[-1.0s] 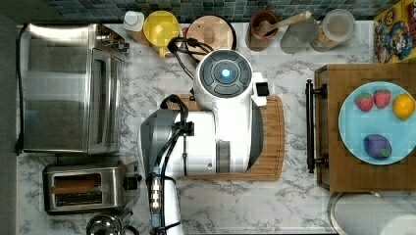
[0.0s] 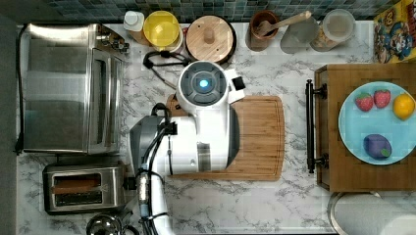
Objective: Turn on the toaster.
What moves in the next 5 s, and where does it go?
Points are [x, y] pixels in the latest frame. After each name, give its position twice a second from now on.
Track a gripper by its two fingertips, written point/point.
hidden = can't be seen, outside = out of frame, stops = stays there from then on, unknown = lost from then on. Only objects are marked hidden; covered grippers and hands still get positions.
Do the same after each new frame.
gripper: [203, 110]/[197, 107] [180, 147]/[174, 146] [172, 178]/[167, 178] [155, 177]/[149, 178] [149, 174]/[143, 175] [137, 184]/[131, 185] [139, 186]/[133, 187] [138, 185]/[132, 186] [142, 181]/[137, 182] [143, 179]/[137, 179] [144, 176]/[139, 176]

